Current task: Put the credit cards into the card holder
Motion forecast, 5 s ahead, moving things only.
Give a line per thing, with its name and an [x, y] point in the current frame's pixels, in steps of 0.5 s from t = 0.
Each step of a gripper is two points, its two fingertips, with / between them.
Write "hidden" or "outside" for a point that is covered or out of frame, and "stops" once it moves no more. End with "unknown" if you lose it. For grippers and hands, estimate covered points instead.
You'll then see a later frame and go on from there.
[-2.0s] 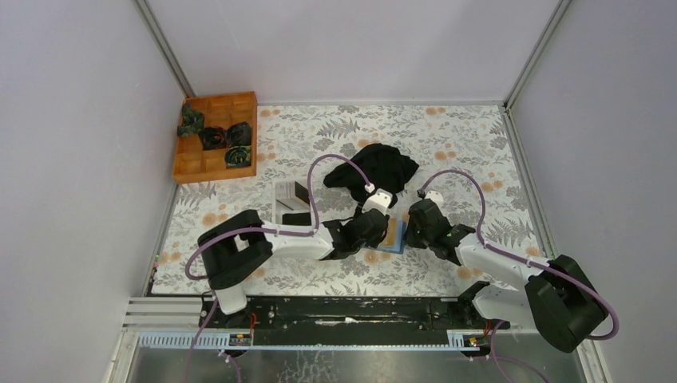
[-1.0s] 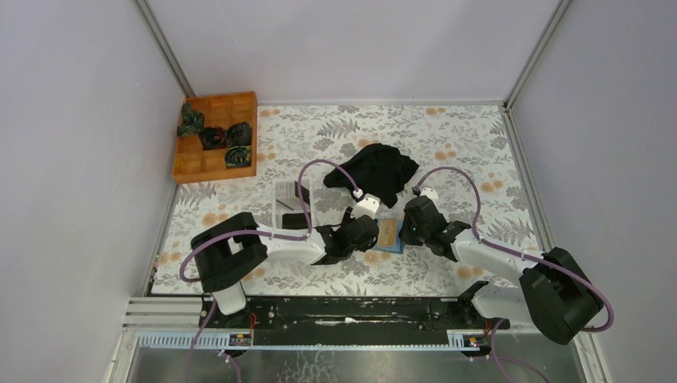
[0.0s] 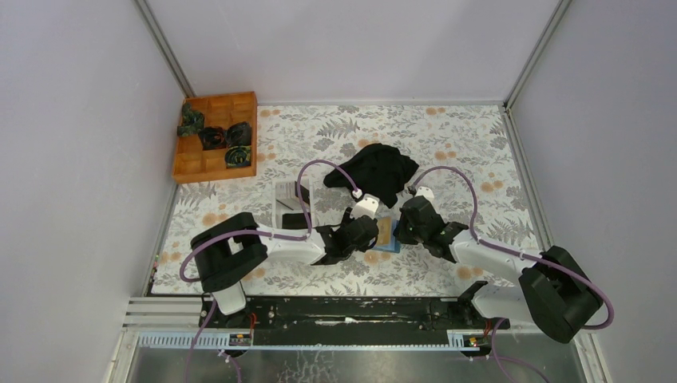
robot's left gripper: [354, 230]/[366, 234] [354, 230]/[366, 234] [354, 230]/[366, 234] [354, 230]/[366, 234] [354, 230]/[366, 234] [354, 230]/[366, 235] [351, 231]/[363, 236] [347, 233]/[358, 237] [337, 235]/[349, 239] stops
robot's right gripper: [395, 232]/[395, 232] [393, 232]/[393, 232] [393, 230]/[393, 230] [387, 229]/[390, 229] [384, 228]/[387, 228] [378, 225]/[382, 225] [374, 226]/[378, 226] [369, 224]/[372, 224] [364, 226]/[368, 226] [358, 226]/[362, 226] [354, 228]/[361, 228]

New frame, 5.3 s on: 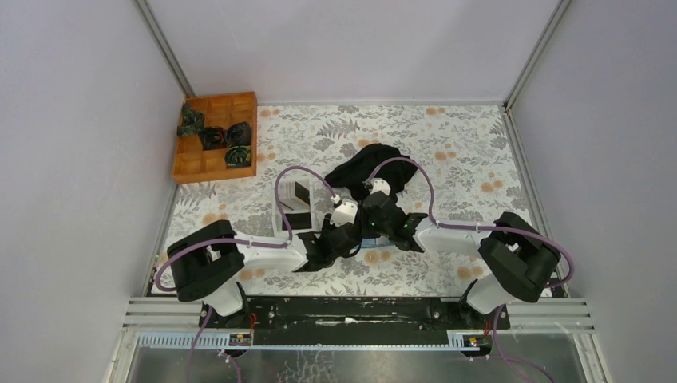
robot's right gripper: [352, 227]/[358, 227] [350, 230]/[356, 230] [351, 228]/[357, 228] [355, 228]/[361, 228] [356, 228]/[362, 227] [358, 228]/[363, 228] [362, 230]/[367, 229] stops

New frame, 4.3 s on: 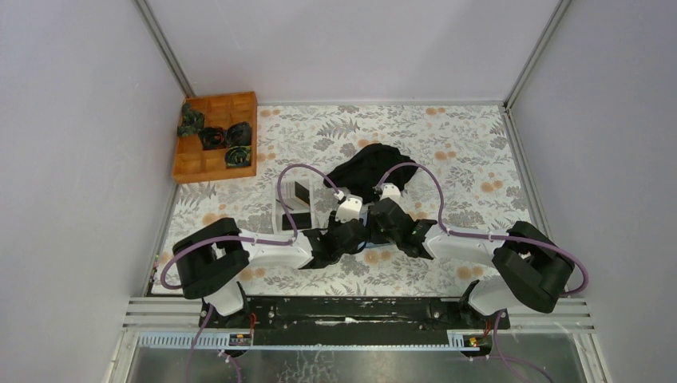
robot's right gripper: [364, 231]/[369, 231] [365, 232]/[371, 231] [365, 232]/[371, 231] [365, 231]/[371, 231] [366, 232]/[372, 232] [360, 232]/[372, 230] [358, 231]/[371, 229] [364, 229]/[372, 228] [371, 229]/[375, 228] [376, 226]/[380, 226] [384, 223]/[390, 222]

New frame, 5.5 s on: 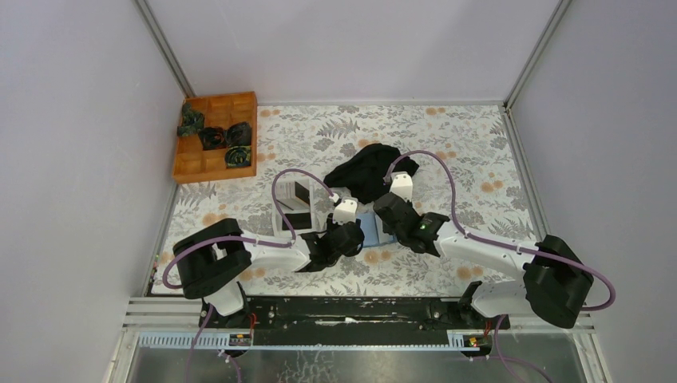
robot's left gripper: [344, 234]/[356, 237] [344, 234]/[355, 237] [341, 235]/[353, 238] [335, 233]/[347, 235] [310, 206]/[334, 206] [275, 183]/[304, 178] [279, 188]/[301, 186] [279, 189]/[299, 189] [278, 189]/[296, 190] stops
robot's right gripper: [387, 217]/[394, 216] [369, 228]/[375, 227] [363, 228]/[369, 227] [358, 229]/[363, 229] stops

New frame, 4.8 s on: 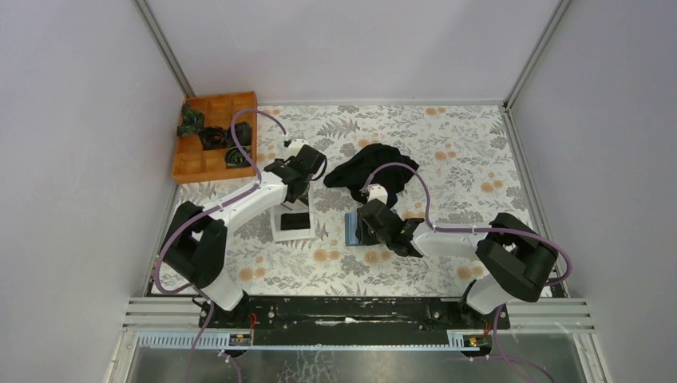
black credit card: [300, 195] [300, 195] [299, 196] [297, 195] hidden hidden [328, 196] [339, 204] [354, 221] [359, 239] [361, 243]
robot's left gripper: [279, 188]/[292, 189] [283, 189]/[292, 189] [290, 190]/[290, 190] [291, 188]/[291, 188] [293, 181]/[293, 181] [294, 173]/[294, 173] [316, 179]/[316, 179] [334, 194]/[334, 194] [349, 213]/[349, 213] [352, 226]/[352, 226] [354, 230]/[354, 230]
robot's right gripper: [357, 233]/[362, 232] [357, 234]/[363, 232] [358, 234]/[363, 233] [358, 234]/[364, 233] [361, 235]/[366, 234] [361, 235]/[368, 233] [361, 230]/[367, 228] [369, 228]/[378, 225] [372, 227]/[385, 220] [368, 238]/[379, 229] [364, 246]/[372, 237]

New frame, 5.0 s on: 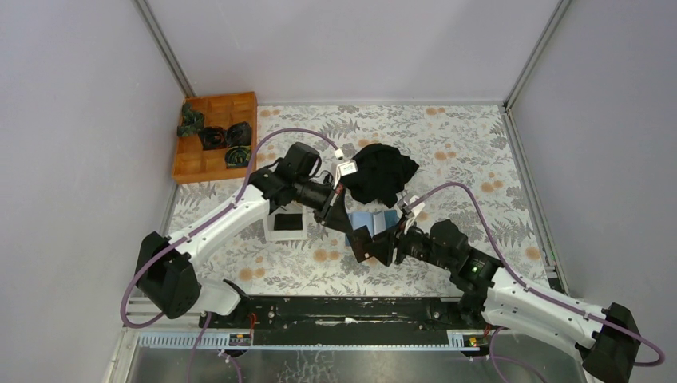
black credit card: [361, 243] [358, 242] [360, 239] [366, 229] [380, 220] [379, 222] [375, 222] [374, 225] stops
robot's left gripper: [354, 231]/[354, 231] [352, 229]/[352, 229] [347, 208]/[352, 211] [337, 197]/[337, 197] [356, 211]/[356, 211] [358, 219]/[358, 219] [356, 225]/[356, 225] stops
robot's right gripper: [364, 246]/[372, 237] [366, 241]/[366, 241] [365, 242]/[365, 242] [373, 230]/[373, 230] [385, 220]/[385, 220] [384, 222]/[384, 222] [381, 222]/[381, 222] [379, 223]/[379, 223] stops

